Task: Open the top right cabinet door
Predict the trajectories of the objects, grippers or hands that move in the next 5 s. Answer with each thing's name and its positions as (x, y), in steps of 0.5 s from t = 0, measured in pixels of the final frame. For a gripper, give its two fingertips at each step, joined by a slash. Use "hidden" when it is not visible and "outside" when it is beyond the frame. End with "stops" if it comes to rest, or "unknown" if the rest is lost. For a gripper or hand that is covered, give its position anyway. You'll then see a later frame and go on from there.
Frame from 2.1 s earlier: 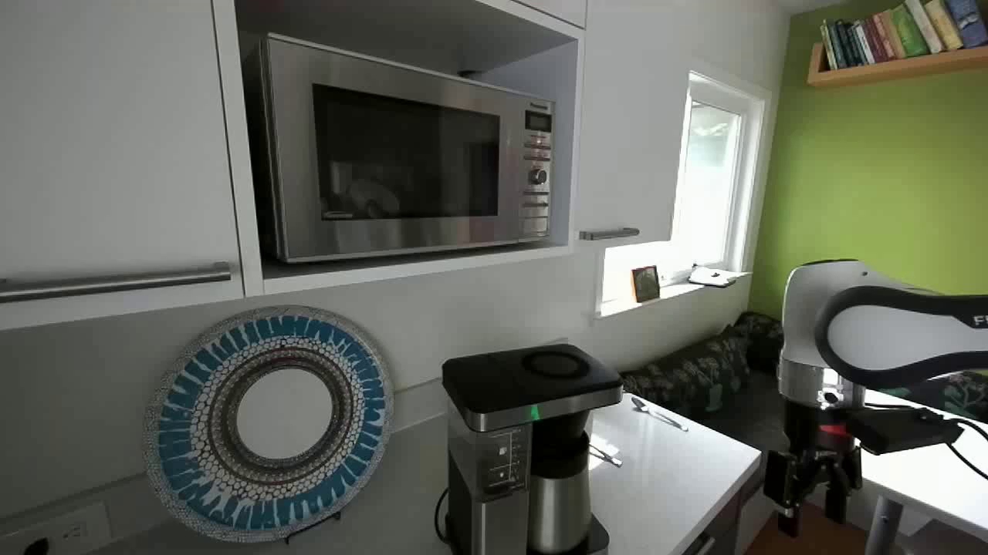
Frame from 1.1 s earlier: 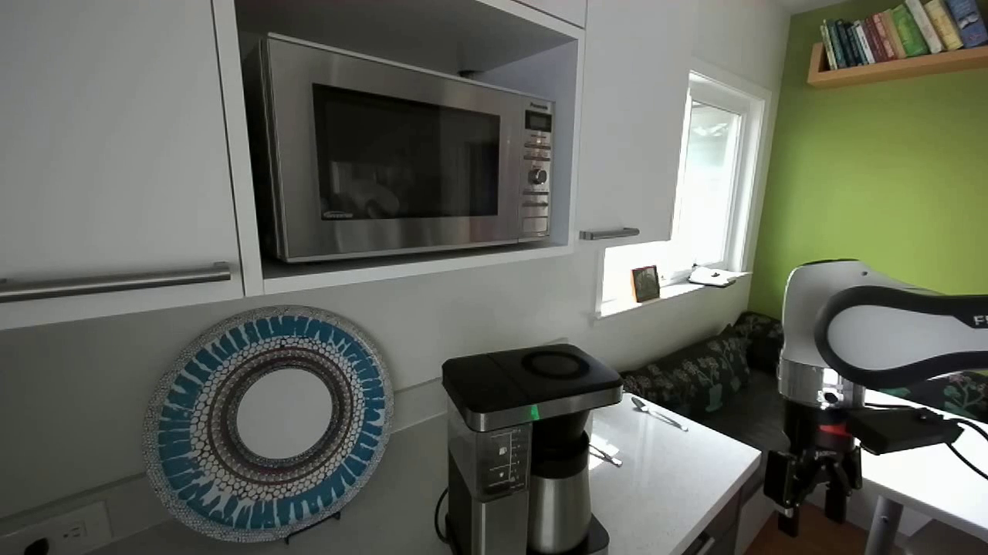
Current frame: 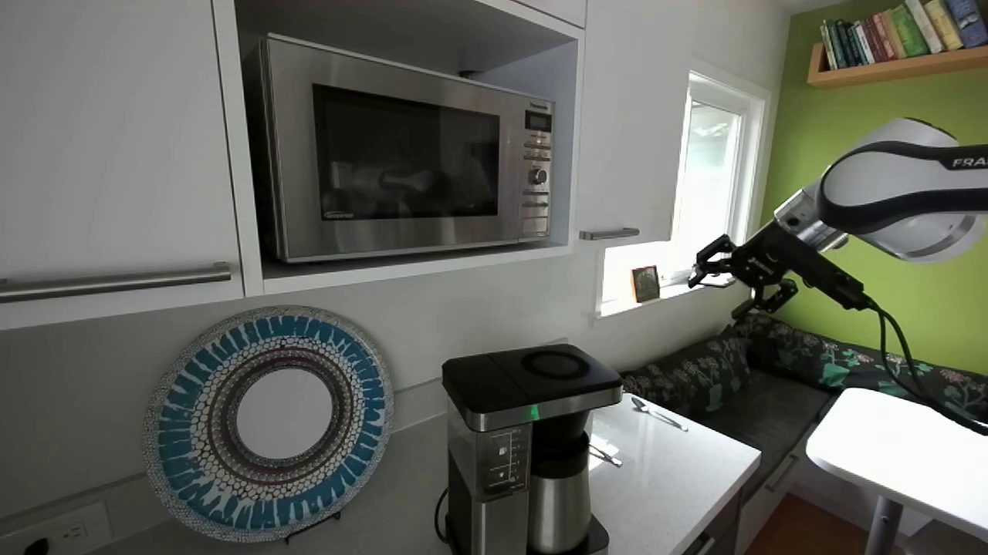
gripper: (733, 318)/(692, 291) (701, 282)/(673, 247) (692, 274)/(669, 235) (706, 262)/(697, 216) (703, 265)/(693, 219) (684, 259)/(677, 213) (643, 259)/(639, 215) (616, 257)/(613, 214) (610, 250)/(609, 209) (594, 249)/(593, 215) (587, 244)/(587, 233)

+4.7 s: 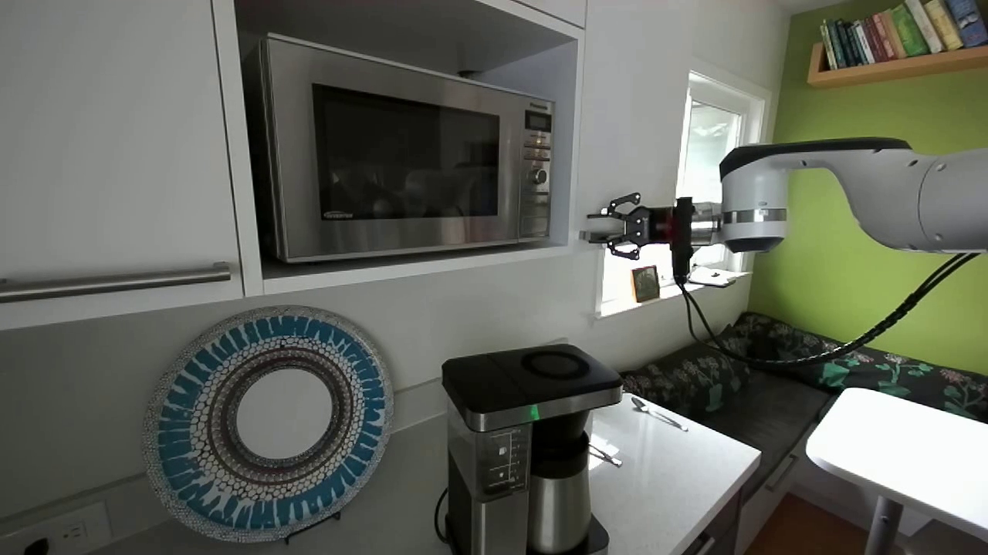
white cabinet door: (636, 119) (637, 119) (640, 119) (665, 122) (699, 124) (727, 125) (739, 125) (747, 125) stops
gripper: (588, 244)/(588, 221) (587, 243)/(587, 235) (600, 245)/(599, 237) (652, 251)/(651, 242) (712, 254)/(711, 245) (753, 255)/(753, 246) (774, 255)/(774, 246) (788, 255)/(787, 245) (856, 248)/(853, 229) (856, 250)/(848, 214) (831, 247)/(809, 197)

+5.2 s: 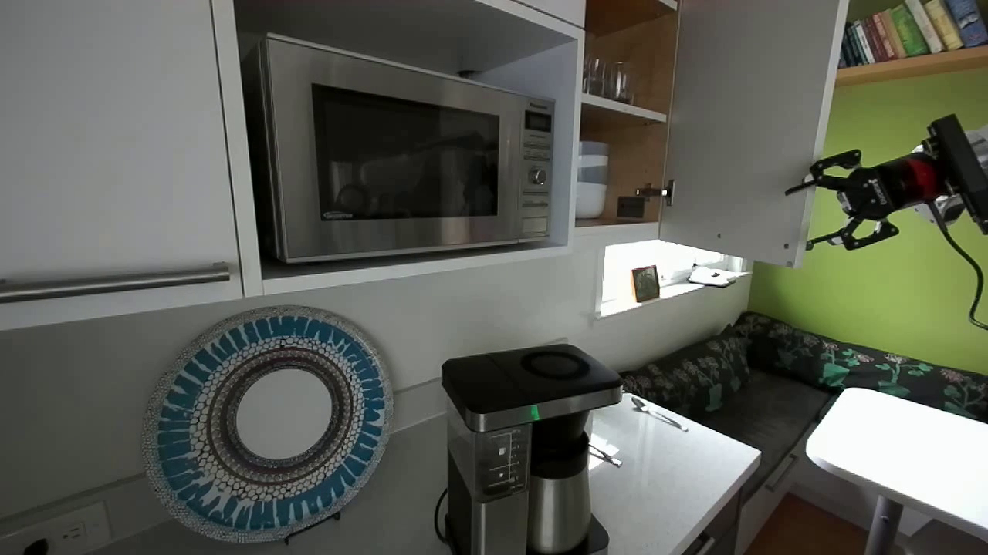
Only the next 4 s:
white cabinet door: (749, 125) (749, 125) (749, 125) (753, 124) (761, 123) (770, 121) stops
gripper: (810, 245)/(788, 198) (764, 245)/(754, 228) (780, 252)/(779, 251) (788, 255)/(788, 255) (814, 249)/(813, 249) (855, 250)/(854, 250) (861, 252)/(860, 252) (781, 252)/(780, 252) (796, 259)/(770, 244)

